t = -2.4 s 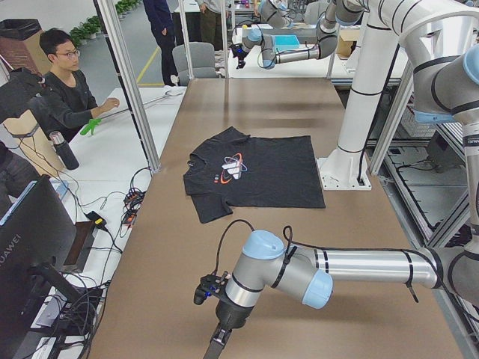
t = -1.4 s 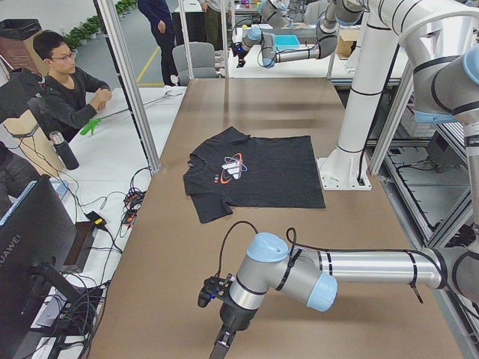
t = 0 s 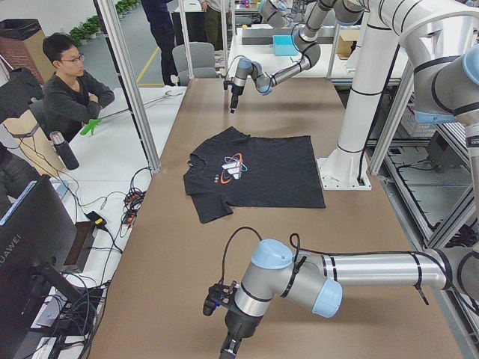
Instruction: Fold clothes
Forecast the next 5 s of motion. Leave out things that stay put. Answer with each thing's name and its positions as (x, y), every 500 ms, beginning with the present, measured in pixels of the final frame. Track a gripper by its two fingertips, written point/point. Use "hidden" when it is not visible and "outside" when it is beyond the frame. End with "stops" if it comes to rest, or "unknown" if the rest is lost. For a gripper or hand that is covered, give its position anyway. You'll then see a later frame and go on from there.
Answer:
left gripper: (222, 358)/(225, 358) (223, 358)/(226, 358) (223, 358)/(226, 358) (223, 358)/(226, 358) (222, 358)/(225, 358) (224, 358)/(226, 358) (223, 357)/(226, 355) (221, 355)/(225, 350) (214, 318)/(217, 314) (205, 282)/(208, 278) (199, 255)/(201, 251)
right gripper: (231, 114)/(233, 111) (232, 124)/(233, 122) (232, 128)/(234, 126) (232, 129)/(234, 128) (232, 131)/(234, 130) (233, 135)/(235, 134) (233, 141)/(235, 140) (233, 147)/(234, 146) (237, 146)/(239, 145) (245, 141)/(247, 139) (252, 135)/(254, 133)

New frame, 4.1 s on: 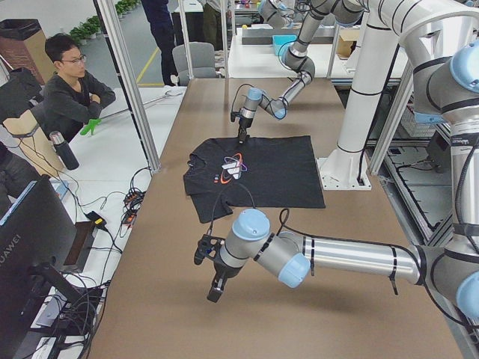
left gripper: (210, 301)/(213, 298) (203, 274)/(206, 270) (197, 246)/(198, 243) (194, 229)/(195, 226) (198, 229)/(199, 225) (200, 226)/(201, 223) (199, 221)/(200, 219) (203, 211)/(204, 209) (210, 198)/(210, 195) (216, 184)/(217, 182) (225, 180)/(226, 177)
right gripper: (239, 145)/(242, 144) (247, 139)/(249, 138) (254, 134)/(256, 132) (259, 130)/(260, 128) stops

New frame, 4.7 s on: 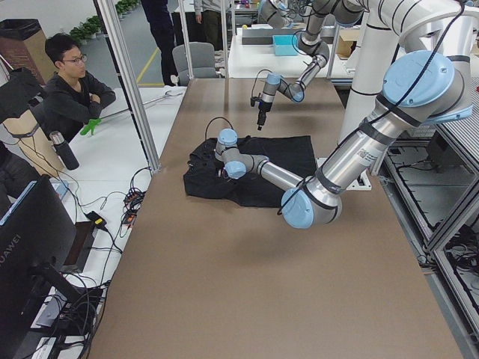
left gripper: (219, 178)/(220, 175) (230, 182)/(231, 179) (241, 185)/(242, 182) (251, 189)/(253, 186) (266, 189)/(268, 186) (277, 188)/(279, 185) (287, 188)/(288, 185) (289, 188)/(290, 185) (292, 190)/(294, 187) (303, 198)/(305, 195) (312, 203)/(314, 200)
right gripper: (258, 131)/(260, 129) (258, 131)/(259, 129) (257, 131)/(258, 129) (256, 131)/(258, 129) (261, 133)/(263, 131) (279, 134)/(281, 132) (302, 135)/(304, 133) (308, 136)/(309, 134) (310, 136)/(311, 135) stops

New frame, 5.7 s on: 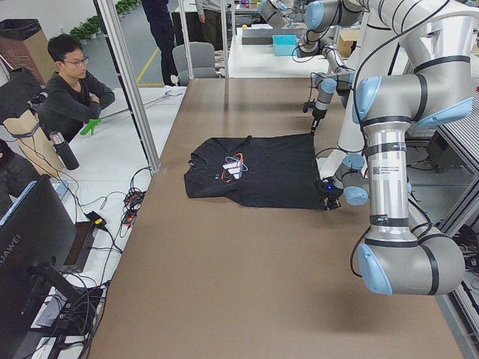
black printed T-shirt: (257, 171) (257, 171) (256, 171) (252, 171) (248, 171) (244, 170) (237, 168) (234, 167) (231, 167) (228, 168) (226, 169)
left gripper: (324, 211)/(326, 207) (324, 209)/(325, 207) (322, 207)/(322, 206) (306, 200)/(307, 199) (290, 193)/(291, 192) (274, 186)/(275, 185) (264, 182)/(265, 180) (254, 182)/(256, 180) (243, 183)/(245, 182) (222, 191)/(224, 189) (206, 197)/(208, 195)
right gripper: (311, 134)/(313, 133) (311, 134)/(313, 133) (310, 133)/(311, 133) (296, 129)/(298, 128) (283, 124)/(284, 123) (269, 119)/(271, 118) (254, 111)/(256, 110) (242, 110)/(243, 110) (229, 111)/(231, 111) (219, 119)/(220, 118) (210, 125)/(212, 124)

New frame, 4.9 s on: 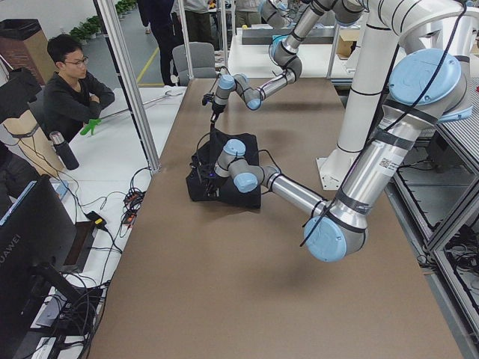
black printed T-shirt: (226, 169) (225, 171) (225, 172) (225, 172) (225, 172) (225, 172) (225, 173) (225, 172) (233, 168) (251, 161) (261, 159)
left gripper: (207, 196)/(209, 194) (204, 198)/(206, 196) (201, 200)/(203, 196) (200, 198)/(202, 194) (200, 195)/(202, 192) (200, 195)/(202, 191) (200, 193)/(202, 190) (199, 190)/(201, 186) (199, 188)/(201, 185) (198, 187)/(201, 184) (213, 189)/(216, 186)
right gripper: (211, 124)/(213, 123) (209, 126)/(211, 125) (209, 128)/(211, 126) (230, 132)/(232, 130) (251, 135)/(252, 133) (249, 137)/(251, 135) (249, 137)/(251, 136) (252, 134)/(254, 133) (264, 131)/(266, 130) (291, 126)/(293, 125) (297, 126)/(299, 125)

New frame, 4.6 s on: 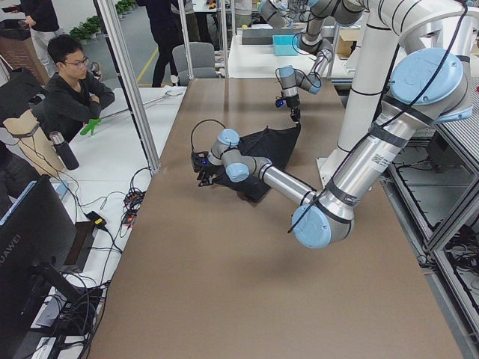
black printed T-shirt: (256, 159) (262, 159) (269, 159) (272, 159) (272, 159) (271, 160) (266, 163) (261, 166) (253, 168) (243, 168) (240, 169)
left gripper: (198, 187)/(201, 184) (218, 190)/(220, 187) (237, 193)/(240, 190) (252, 196)/(255, 193) (259, 200)/(261, 197) (259, 202)/(261, 200) (242, 199)/(244, 197) (225, 196)/(227, 195) (209, 189)/(211, 188) (195, 176)/(197, 174) (190, 172)/(192, 171)
right gripper: (297, 125)/(299, 124) (297, 127)/(299, 126) (296, 128)/(299, 128) (294, 129)/(298, 129) (291, 129)/(295, 129) (288, 130)/(292, 130) (284, 130)/(288, 130) (281, 131)/(284, 131) (277, 131)/(280, 131) (274, 131)/(277, 130) (271, 133)/(274, 133)

